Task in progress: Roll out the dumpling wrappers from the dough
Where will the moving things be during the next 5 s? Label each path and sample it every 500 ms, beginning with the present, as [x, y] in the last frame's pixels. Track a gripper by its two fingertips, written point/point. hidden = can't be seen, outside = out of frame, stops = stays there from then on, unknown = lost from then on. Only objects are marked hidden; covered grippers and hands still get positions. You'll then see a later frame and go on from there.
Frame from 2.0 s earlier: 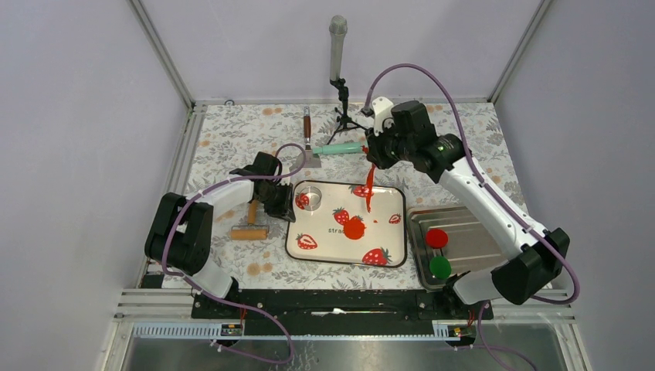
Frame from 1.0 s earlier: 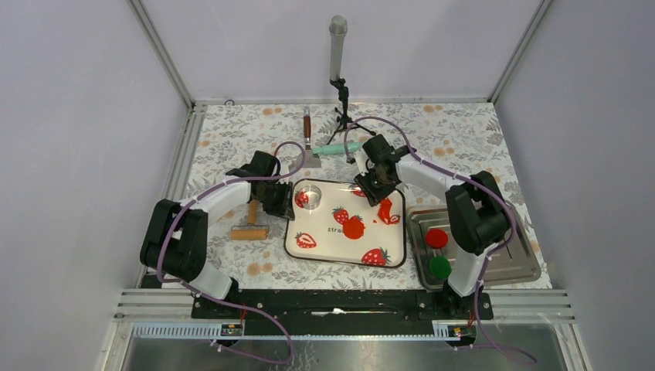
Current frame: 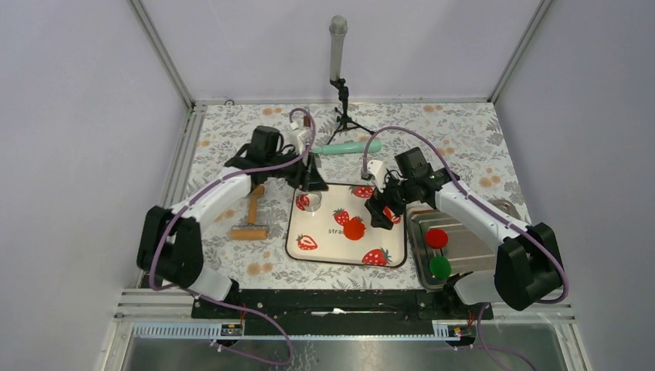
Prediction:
robot's left gripper: [319, 183]/[329, 188] [361, 180]/[370, 185] [375, 181]/[383, 187] [377, 180]/[382, 183] [376, 188]/[381, 193] [378, 188]/[385, 192] [373, 194]/[383, 198] [370, 193]/[381, 198] [334, 167]/[347, 174] [259, 193]/[278, 198] [292, 123]/[308, 126]
robot's right gripper: [372, 224]/[381, 202] [375, 224]/[379, 197] [375, 226]/[379, 200] [373, 225]/[378, 200] [372, 224]/[378, 199] [375, 221]/[381, 197] [374, 219]/[381, 194] [376, 213]/[383, 187] [380, 203]/[395, 185] [384, 197]/[398, 188] [388, 193]/[400, 186]

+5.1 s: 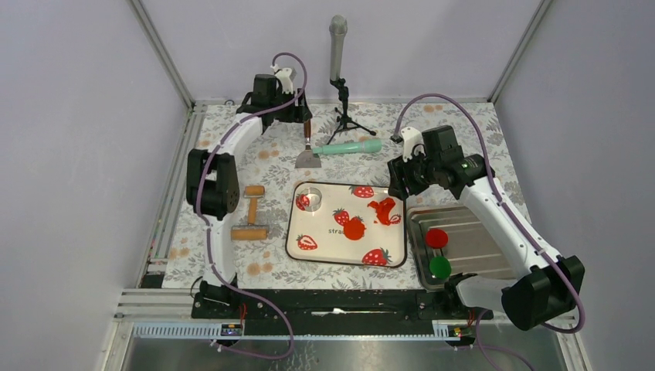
metal scraper with wooden handle: [308, 143] [308, 143] [307, 144] [290, 139] [304, 199] [316, 229] [322, 227] [328, 223] [329, 221] stops
robot's left gripper: [295, 114]/[311, 115] [299, 123]/[314, 120] [304, 124]/[308, 123] [290, 112]/[295, 112] [323, 181]/[326, 186] [344, 218]/[344, 224] [350, 219]/[350, 225] [357, 212]/[357, 217] [353, 210]/[354, 223] [340, 213]/[341, 221] [344, 213]/[345, 218]
robot's right gripper: [389, 192]/[402, 184] [389, 193]/[403, 185] [388, 184]/[402, 175] [381, 175]/[396, 167] [371, 175]/[385, 167] [371, 192]/[385, 186] [365, 215]/[376, 214] [359, 210]/[363, 211] [360, 209]/[362, 209] [362, 208]/[364, 209] [355, 197]/[366, 201]

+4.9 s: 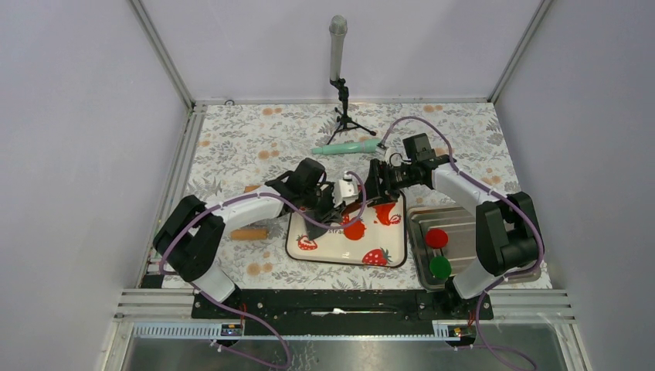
metal scraper with wooden handle: [332, 219] [336, 214] [338, 212] [345, 211] [382, 207] [400, 220] [396, 222] [392, 221] [387, 219] stops
robot's left gripper: [342, 215]/[343, 220] [349, 212]/[350, 217] [353, 208]/[355, 212] [353, 206]/[356, 214] [298, 185]/[312, 191] [287, 207]/[298, 209] [287, 212]/[294, 213] stops
robot's right gripper: [356, 200]/[366, 204] [355, 194]/[362, 196] [356, 194]/[362, 196] [360, 195]/[364, 195] [404, 187]/[409, 188] [413, 206]/[419, 206] [410, 208]/[415, 208] [406, 205]/[411, 205] [403, 205]/[407, 205] stops

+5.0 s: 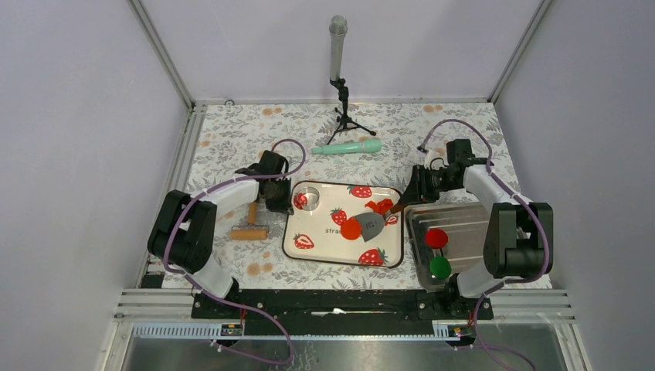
red dough scrap: [379, 211] [378, 211] [376, 211] [376, 212] [376, 212] [377, 212] [377, 212] [371, 207] [368, 204] stops
metal scraper with wooden handle: [383, 218] [380, 216] [376, 215] [374, 214] [374, 212] [375, 212] [382, 211] [382, 214] [374, 217] [370, 217] [367, 216]
robot's right gripper: [399, 202]/[403, 203] [395, 200]/[399, 201] [391, 199]/[395, 199] [387, 197]/[390, 197] [386, 196]/[390, 196] [387, 193]/[391, 193] [395, 192]/[400, 191] [397, 199]/[402, 199] [388, 206]/[393, 206] [385, 206]/[390, 207] [382, 204]/[386, 204]

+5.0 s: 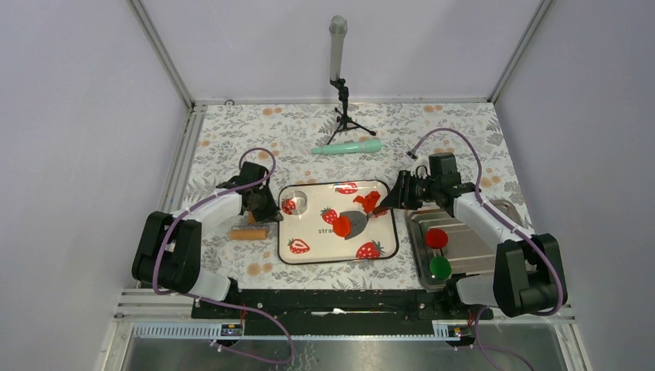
round orange-red dough wrapper: [342, 226] [356, 216] [370, 206] [394, 204] [427, 209] [446, 214] [454, 219] [462, 224] [464, 224] [473, 222] [475, 219]
metal scraper with wooden handle: [367, 216] [383, 207] [399, 198] [421, 198] [452, 202] [471, 206] [479, 210] [487, 215] [485, 215] [490, 211] [495, 201]
robot's left gripper: [279, 218]/[280, 218] [279, 218]/[280, 218] [277, 207]/[287, 204] [280, 187]/[290, 184] [281, 183]/[292, 181] [282, 185]/[292, 183] stops
robot's right gripper: [382, 204]/[386, 204] [381, 198]/[385, 198] [418, 174]/[423, 175] [442, 188]/[446, 189] [476, 190]/[481, 191] [498, 194]/[503, 195] [499, 202]/[505, 202] [504, 203]/[510, 203] [495, 201]/[502, 199] [497, 198]/[504, 195] [500, 188]/[508, 184]

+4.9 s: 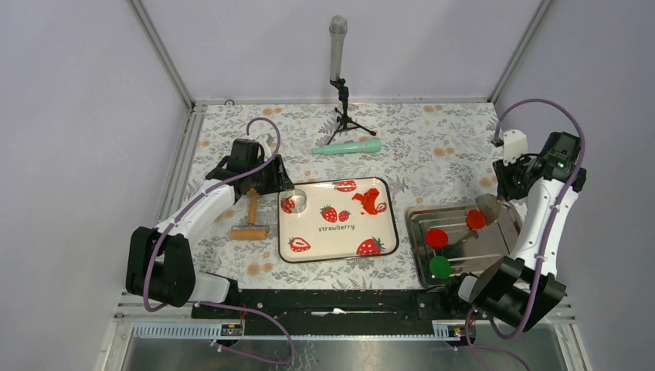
metal scraper with wooden handle: [494, 203] [490, 189] [449, 175] [430, 173] [417, 172] [422, 172] [423, 178] [424, 182] stops
metal ring cutter: [294, 201] [294, 201] [294, 201] [294, 201] [294, 201] [294, 201] [294, 201] [294, 201] [292, 199] [279, 189] [238, 201]
robot's left gripper: [282, 188]/[293, 186] [282, 189]/[293, 187] [288, 180]/[299, 183] [276, 169]/[291, 175] [269, 181]/[286, 184] [271, 184]/[285, 186] [277, 190]/[288, 192] [280, 196]/[291, 198] [284, 199]/[288, 200] [264, 180]/[264, 180] [218, 200]/[219, 200]
robot's right gripper: [500, 190]/[507, 187] [502, 174]/[510, 171] [459, 164]/[465, 163] [441, 154]/[445, 157] [437, 165]/[440, 169] [440, 166]/[444, 170] [446, 170]/[458, 176] [458, 162]/[475, 166] [448, 173]/[463, 178] [442, 177]/[463, 182] [456, 172]/[484, 175]

